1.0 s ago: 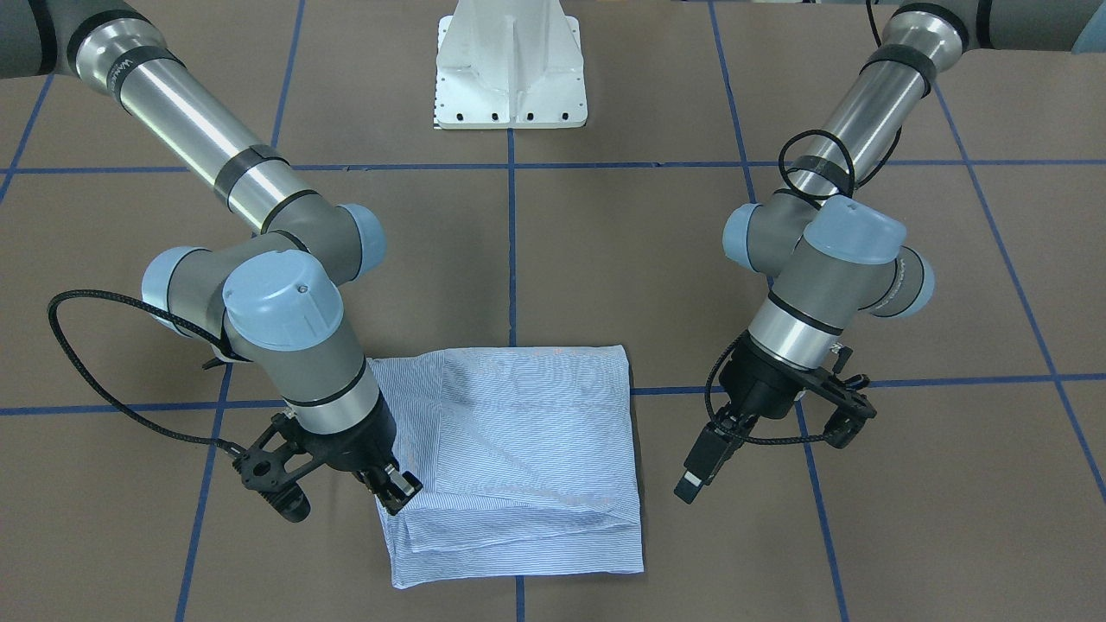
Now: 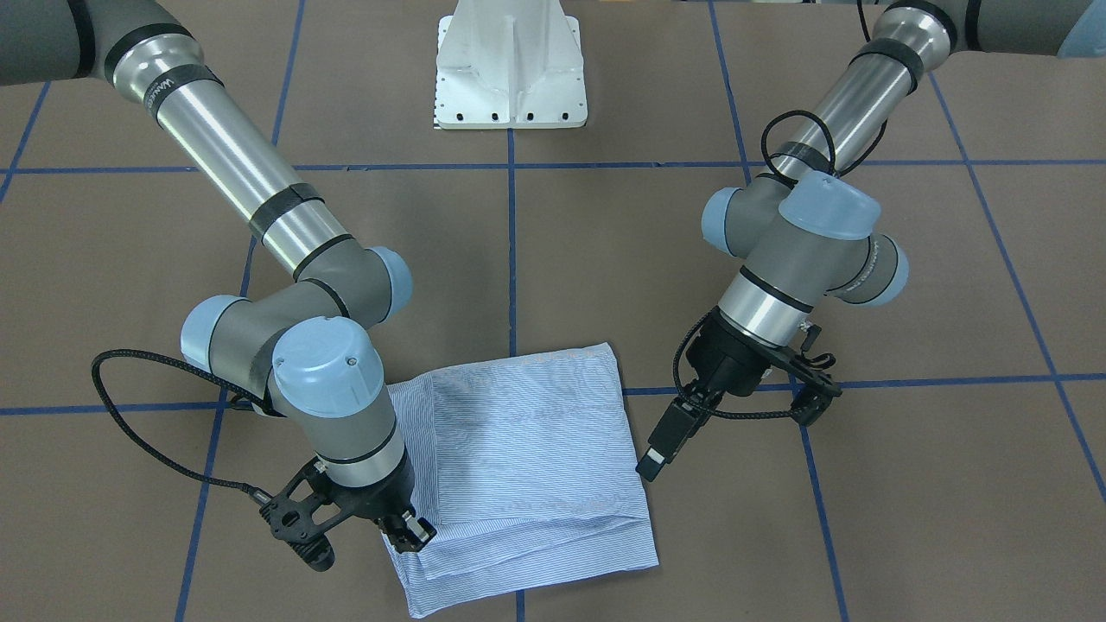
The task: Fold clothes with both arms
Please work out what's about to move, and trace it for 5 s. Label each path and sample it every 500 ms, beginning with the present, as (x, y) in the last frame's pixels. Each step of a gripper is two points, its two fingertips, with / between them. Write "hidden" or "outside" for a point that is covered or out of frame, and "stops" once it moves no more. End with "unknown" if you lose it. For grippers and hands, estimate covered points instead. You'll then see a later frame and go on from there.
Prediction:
robot's left gripper: (661, 460)/(643, 476) (662, 459)/(645, 474) (666, 458)/(648, 474) (669, 456)/(651, 471) (696, 426)/(678, 436) (798, 367)/(773, 364) (979, 342)/(945, 329) outside/(1067, 315) outside/(1096, 289) outside outside
robot's right gripper: (405, 545)/(403, 544) (401, 553)/(400, 552) (404, 572)/(375, 547) (385, 533)/(334, 491) (317, 452)/(272, 416) (164, 416)/(120, 388) (17, 358)/outside outside outside outside outside

